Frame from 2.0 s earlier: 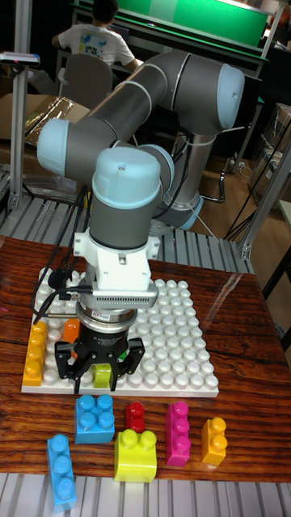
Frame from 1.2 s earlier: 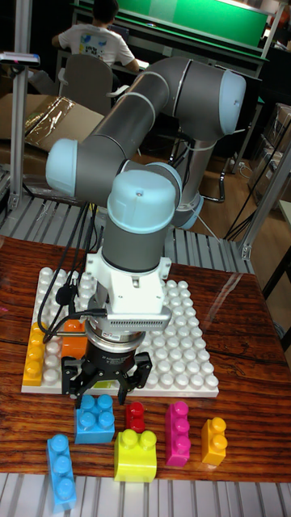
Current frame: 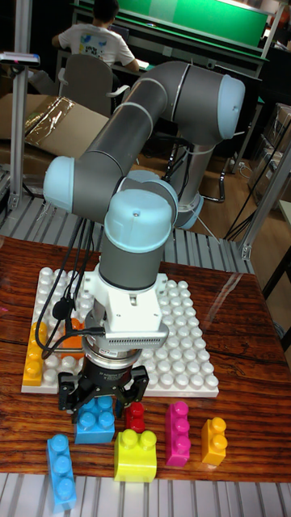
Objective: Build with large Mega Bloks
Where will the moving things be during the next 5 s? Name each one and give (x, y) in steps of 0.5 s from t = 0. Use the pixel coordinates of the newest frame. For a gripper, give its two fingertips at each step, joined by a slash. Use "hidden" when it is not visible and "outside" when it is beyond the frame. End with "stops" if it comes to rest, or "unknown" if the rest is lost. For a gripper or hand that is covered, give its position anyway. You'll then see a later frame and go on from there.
blue square four-stud block: (95, 418) (94, 419) (93, 420) (98, 409) (105, 396) (123, 376) (139, 358) (146, 354) (149, 351) (151, 349) (154, 346)
black two-finger gripper: (74, 422)/(119, 417) (73, 425)/(116, 421) (73, 429)/(114, 425) (78, 417)/(120, 415) (86, 402)/(128, 403) (104, 380)/(145, 383) (120, 362)/(159, 366) (128, 357)/(165, 361) (131, 355)/(168, 358) (134, 353)/(170, 355) (137, 351)/(173, 352)

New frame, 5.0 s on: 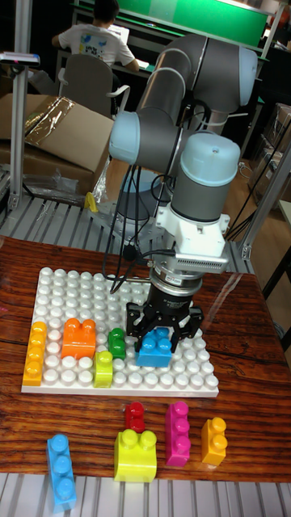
blue square four-stud block: (154, 346) (149, 348) (146, 351) (145, 354) (146, 357) (147, 360) (147, 364) (145, 367) (144, 370) (144, 368) (145, 365)
black two-finger gripper: (137, 351)/(173, 352) (133, 353)/(169, 353) (131, 355)/(166, 356) (130, 359)/(165, 360) (131, 362)/(166, 363) (132, 365)/(168, 366) (131, 369)/(167, 369) (130, 372)/(165, 373) (128, 376)/(164, 376) (129, 374)/(164, 374) (129, 370)/(164, 370)

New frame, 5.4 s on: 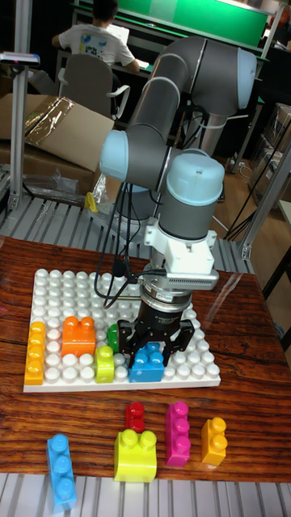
blue square four-stud block: (146, 362) (145, 369) (144, 376) (145, 378) (145, 378) (144, 378) (144, 378) (144, 378) (144, 379) (143, 379) (142, 379)
white studded baseplate: (118, 332) (115, 338) (112, 344) (112, 346) stops
black two-finger gripper: (130, 367)/(165, 366) (129, 375)/(164, 372) (128, 382)/(164, 378) (129, 385)/(165, 380) (128, 382)/(164, 377) (128, 374)/(163, 371) (131, 369)/(155, 367) (139, 367)/(143, 367) (140, 369)/(145, 369) (126, 361)/(130, 361) (111, 352)/(115, 353)

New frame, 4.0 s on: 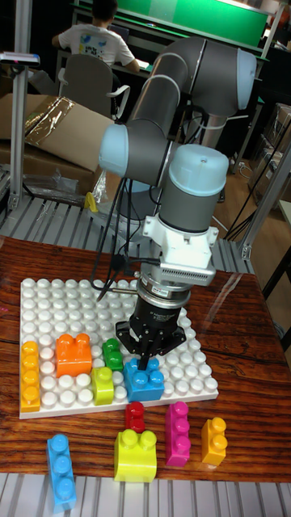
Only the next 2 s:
black two-finger gripper: (140, 369)/(145, 369) (126, 361)/(130, 361) (111, 352)/(115, 353) (96, 346)/(99, 347) (62, 339)/(66, 340)

